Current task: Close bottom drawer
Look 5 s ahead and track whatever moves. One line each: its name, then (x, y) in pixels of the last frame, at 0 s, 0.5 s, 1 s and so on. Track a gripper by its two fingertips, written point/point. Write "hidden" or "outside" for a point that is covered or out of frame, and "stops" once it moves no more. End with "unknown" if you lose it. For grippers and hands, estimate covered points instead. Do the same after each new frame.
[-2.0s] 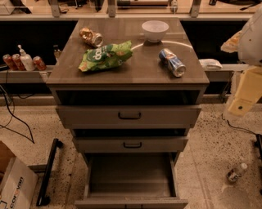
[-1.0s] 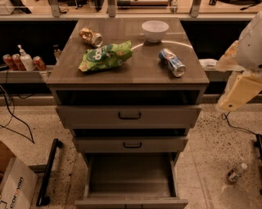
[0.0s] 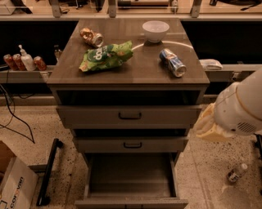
robot gripper with yellow fingers: (194, 127)/(196, 135) (190, 131)/(191, 138) (186, 138)/(187, 145) (179, 152)/(181, 158) (177, 162)/(179, 169) (176, 165)/(178, 171) (176, 167)/(178, 173) (173, 167)/(175, 173) (170, 169)/(172, 174) (171, 174)/(172, 178) (170, 177)/(172, 181)

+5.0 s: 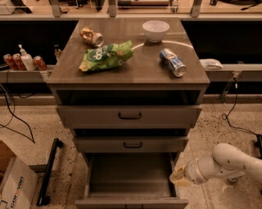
robot gripper with yellow fingers: (170, 177)/(172, 181) (168, 179)/(170, 183) (166, 183)/(167, 187) (164, 190)/(166, 194) (164, 197)/(166, 202) (164, 199)/(165, 203) (163, 201)/(165, 205) (163, 202)/(165, 206) (164, 202)/(166, 207) (164, 203)/(166, 207) (163, 203)/(168, 207)

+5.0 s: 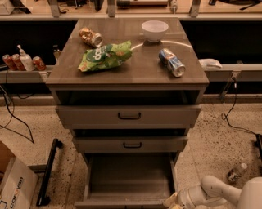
grey bottom drawer with black handle: (131, 181) (131, 175) (131, 169) (131, 169) (131, 168) (131, 166) (131, 165) (131, 163) (131, 159) (131, 156) (131, 155)
robot gripper with yellow fingers: (163, 203)/(168, 207) (164, 198)/(173, 207) (167, 193)/(174, 207) (162, 194)/(164, 203) (159, 193)/(159, 198) (157, 189)/(158, 194) (154, 186)/(156, 190) (154, 184)/(155, 188) (152, 176)/(154, 180) (152, 173)/(154, 177) (152, 173)/(154, 177)

